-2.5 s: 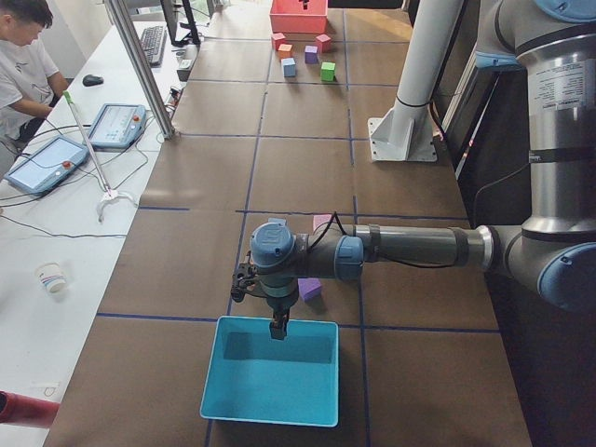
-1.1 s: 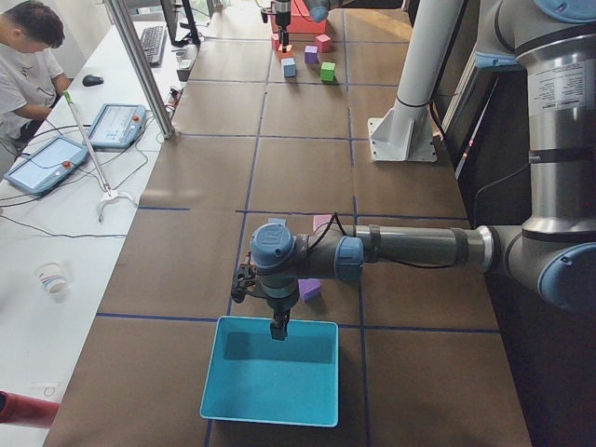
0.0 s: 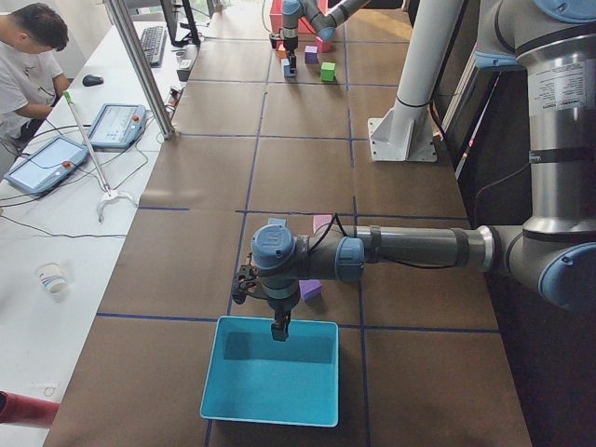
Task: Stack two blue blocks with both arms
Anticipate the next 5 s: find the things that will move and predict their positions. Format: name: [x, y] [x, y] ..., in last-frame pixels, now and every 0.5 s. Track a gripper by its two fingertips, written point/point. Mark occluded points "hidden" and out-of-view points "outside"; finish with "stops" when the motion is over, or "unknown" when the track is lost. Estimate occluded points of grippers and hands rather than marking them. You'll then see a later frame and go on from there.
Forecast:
light blue block: [289, 67] [281, 75] [279, 94] [279, 120] [280, 131] stops
robot's left gripper: [285, 335]/[292, 302] [286, 337]/[293, 304] [286, 336]/[293, 303] [286, 337]/[293, 304] [287, 337]/[293, 304] [286, 336]/[293, 303] [280, 331]/[288, 298] [262, 310]/[274, 279] [250, 287]/[261, 257] [261, 252]/[269, 225] [274, 233]/[279, 210]
robot's right gripper: [292, 75]/[289, 66] [288, 78]/[286, 72] [280, 107]/[280, 99] [283, 135]/[284, 127] [285, 141]/[286, 131] [279, 135]/[281, 122] [260, 85]/[260, 73] [278, 27]/[273, 18] [312, 2]/outside outside outside

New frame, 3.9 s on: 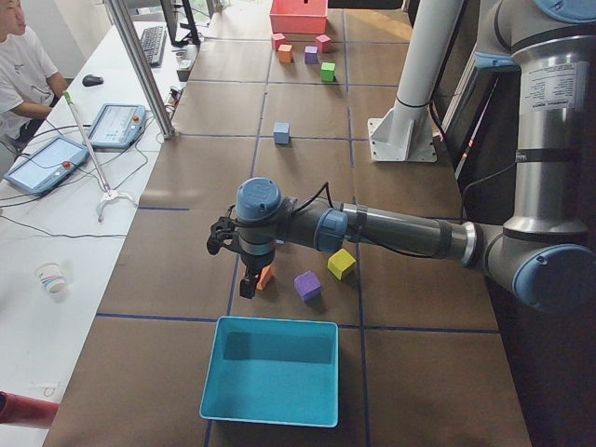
light blue block: [277, 231] [277, 231] [277, 231] [277, 231] [277, 231] [277, 231] [277, 232] [276, 225] [275, 205] [281, 135] [282, 125]
robot's left gripper: [252, 295]/[264, 265] [256, 260]/[266, 232] [271, 237]/[276, 213] [275, 229]/[279, 208] [276, 230]/[280, 209] [276, 235]/[281, 214] [272, 241]/[277, 221] [273, 239]/[276, 226] [270, 191]/[273, 180] [277, 138]/[279, 128] [282, 126]/[284, 118]
robot's right gripper: [304, 6]/outside outside stops

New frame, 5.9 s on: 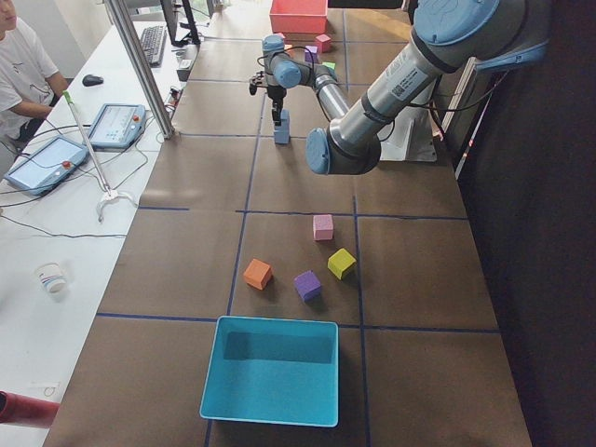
robot's left gripper: [279, 126]/[280, 118] [278, 127]/[280, 117] [271, 118]/[274, 103] [255, 154]/[265, 138] [241, 233]/[255, 210] [280, 302]/[287, 271] [294, 317]/[300, 285] [297, 324]/[303, 290] [297, 334]/[303, 300] stops

